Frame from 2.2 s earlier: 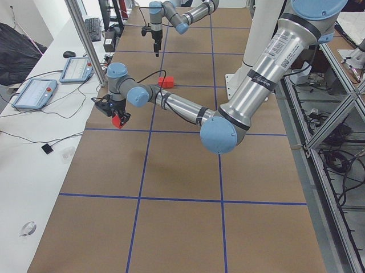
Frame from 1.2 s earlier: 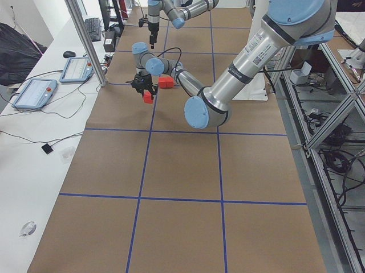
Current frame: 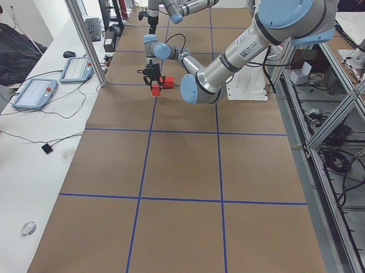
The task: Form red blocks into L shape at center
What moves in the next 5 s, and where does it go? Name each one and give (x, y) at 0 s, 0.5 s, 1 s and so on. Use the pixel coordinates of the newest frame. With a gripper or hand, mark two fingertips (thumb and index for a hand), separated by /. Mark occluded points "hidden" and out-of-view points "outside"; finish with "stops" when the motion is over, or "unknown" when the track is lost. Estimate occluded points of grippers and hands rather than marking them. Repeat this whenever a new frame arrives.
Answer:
red cube block: (156, 90) (157, 89) (159, 88) (161, 87) stops
robot's left gripper: (160, 91)/(153, 91) (162, 88)/(155, 88) (165, 88)/(158, 88) stops

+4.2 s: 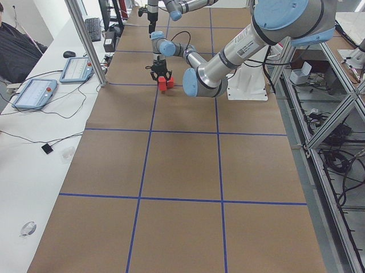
robot's left gripper: (166, 86)/(159, 86) (166, 86)/(159, 86) (166, 86)/(159, 86) (167, 86)/(160, 86) (167, 86)/(160, 86) (167, 86)/(160, 86) (168, 86)/(158, 86) (168, 83)/(156, 83) (157, 77)/(145, 75) (145, 91)/(135, 85) (121, 119)/(119, 109)
robot's right gripper: (151, 38)/(153, 33) (151, 37)/(153, 33) (151, 37)/(153, 33) (151, 37)/(153, 32) (151, 37)/(153, 32) (151, 37)/(153, 33) (151, 37)/(153, 33) (151, 37)/(153, 32) (150, 35)/(152, 30) (149, 32)/(151, 28) (151, 25)/(152, 20)

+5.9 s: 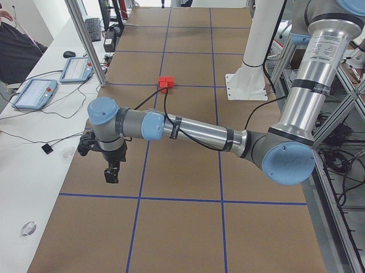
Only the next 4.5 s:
hand on the left: outside outside outside (31, 42)/(33, 46) (28, 44)/(31, 47) (25, 45)/(28, 48) (25, 44)/(28, 48) (22, 43)/(26, 47) (19, 42)/(23, 46) (16, 41)/(21, 45)
hand on the right: (8, 19)/(13, 20) (18, 30)/(22, 32) (28, 41)/(31, 45) (33, 46)/(35, 50) (27, 33)/(27, 33) (21, 22)/(19, 18) (16, 23)/(12, 20) (14, 24)/(10, 22) (12, 25)/(8, 24) (10, 27)/(6, 26)
robot's left gripper: (116, 181)/(123, 162) (130, 209)/(136, 188) (131, 213)/(137, 191) (132, 204)/(137, 184) (131, 203)/(137, 183) (135, 201)/(141, 181) (144, 200)/(149, 180) (146, 195)/(150, 175) stops
robot's right gripper: (163, 9)/(164, 4) (171, 11)/(172, 6) (173, 8)/(174, 4) (177, 9)/(178, 4) stops

